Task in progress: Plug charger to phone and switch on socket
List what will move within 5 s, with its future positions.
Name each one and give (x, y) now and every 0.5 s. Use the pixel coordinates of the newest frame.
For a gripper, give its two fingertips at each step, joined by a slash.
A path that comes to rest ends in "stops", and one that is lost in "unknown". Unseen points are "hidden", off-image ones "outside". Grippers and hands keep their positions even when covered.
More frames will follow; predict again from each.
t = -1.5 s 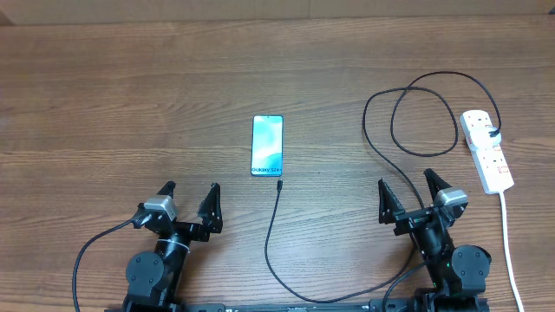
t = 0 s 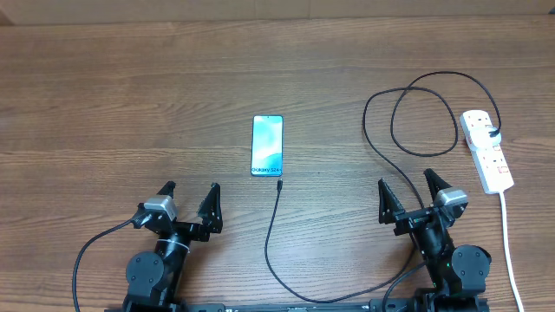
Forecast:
robot's left gripper: (175, 184)/(215, 186) (176, 175)/(217, 183) (164, 170)/(213, 197) (167, 123)/(221, 142) (208, 125)/(252, 119) (237, 135)/(276, 128) (235, 138)/(283, 134) (242, 147)/(285, 146) (236, 137)/(277, 138) (238, 134)/(277, 137) (238, 133)/(278, 136)

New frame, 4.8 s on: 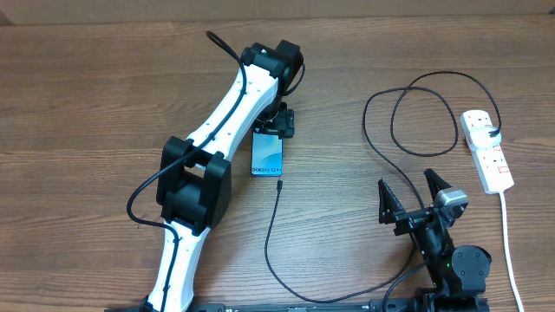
robot's left gripper: (238, 133)/(278, 137) (238, 142)/(276, 145) (244, 149)/(282, 151) (246, 153)/(284, 153) (248, 157)/(285, 158) (248, 156)/(286, 156) (250, 157)/(285, 156) (250, 156)/(286, 155) (251, 153)/(288, 152) (251, 150)/(289, 151) (255, 153)/(286, 153)

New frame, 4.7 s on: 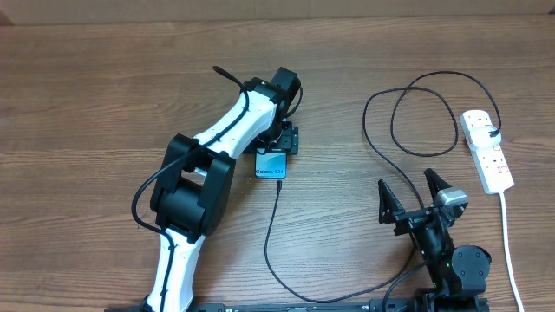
robot's left gripper: (254, 152)/(287, 153) (254, 154)/(285, 155) (255, 156)/(285, 153) (249, 162)/(286, 157) (243, 151)/(281, 151) (249, 151)/(287, 154) (255, 152)/(293, 153) (256, 155)/(294, 154) (252, 161)/(290, 160) (254, 158)/(292, 157) (255, 157)/(293, 156)

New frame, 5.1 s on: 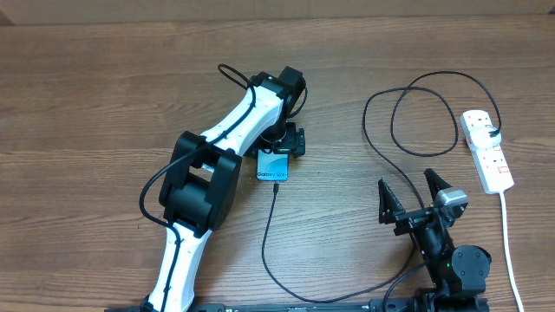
robot's left gripper: (255, 157)/(293, 156) (254, 160)/(291, 159) (254, 160)/(292, 159) (255, 158)/(293, 157) (255, 158)/(293, 156) (256, 157)/(293, 155) (255, 157)/(293, 155) (258, 157)/(289, 155) (246, 161)/(277, 157) (241, 162)/(279, 157) (242, 162)/(279, 157)

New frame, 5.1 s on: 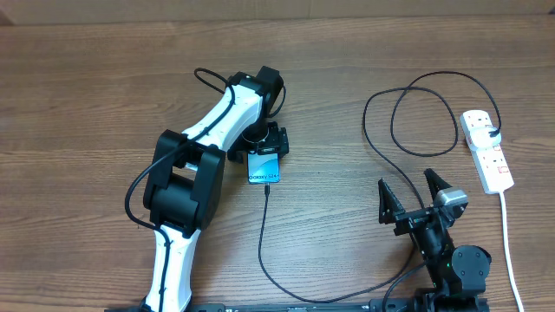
Galaxy phone with blue screen: (263, 153) (262, 153) (262, 153) (262, 153) (265, 153) (271, 153) (278, 152) (284, 152) (290, 153) (297, 156) (297, 157)
robot's left gripper: (242, 162)/(278, 157) (242, 161)/(278, 156) (244, 161)/(277, 156) (247, 160)/(274, 156) (252, 158)/(279, 155) (259, 160)/(285, 154) (266, 162)/(292, 155) (272, 162)/(297, 154) (279, 162)/(304, 154) (284, 165)/(309, 158) (283, 164)/(309, 156)
robot's right gripper: (383, 181)/(426, 171) (383, 181)/(426, 171) (383, 181)/(426, 171) (383, 181)/(426, 171) (383, 181)/(426, 171) (383, 181)/(426, 171) (362, 198)/(395, 176) (370, 161)/(405, 152) (334, 152)/(354, 155) (300, 166)/(319, 172) (294, 168)/(310, 172)

